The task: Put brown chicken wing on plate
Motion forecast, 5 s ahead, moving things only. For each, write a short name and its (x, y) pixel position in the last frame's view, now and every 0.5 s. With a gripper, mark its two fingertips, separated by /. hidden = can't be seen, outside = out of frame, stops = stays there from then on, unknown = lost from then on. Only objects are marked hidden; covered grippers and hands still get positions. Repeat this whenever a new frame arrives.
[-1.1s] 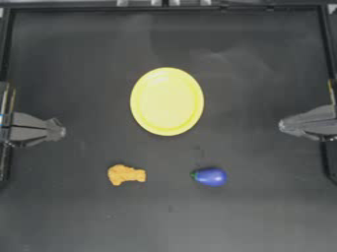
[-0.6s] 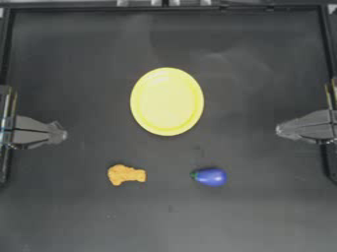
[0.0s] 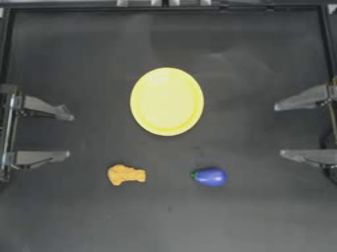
brown chicken wing: (126, 175) (126, 175) (126, 175) (126, 175) (126, 175) (126, 174) (126, 174) (138, 147) (151, 119) (162, 98) (167, 99)
left gripper: (73, 118)/(69, 154) (90, 121)/(88, 157) (106, 124)/(106, 160) (116, 138)/(116, 173) (119, 148)/(119, 178) (122, 155)/(120, 180) (124, 163)/(122, 182) (137, 136)/(135, 156) (149, 110)/(148, 129) (160, 89)/(159, 108) (163, 90)/(163, 107)

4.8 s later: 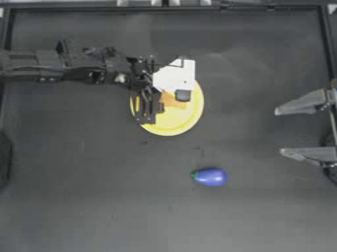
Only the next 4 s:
left gripper: (164, 91)/(164, 109) (162, 87)/(162, 105) (163, 82)/(163, 110) (167, 75)/(167, 106) (167, 64)/(168, 97) (160, 75)/(160, 109) (151, 91)/(150, 124) (130, 100)/(130, 135) (112, 109)/(111, 145)

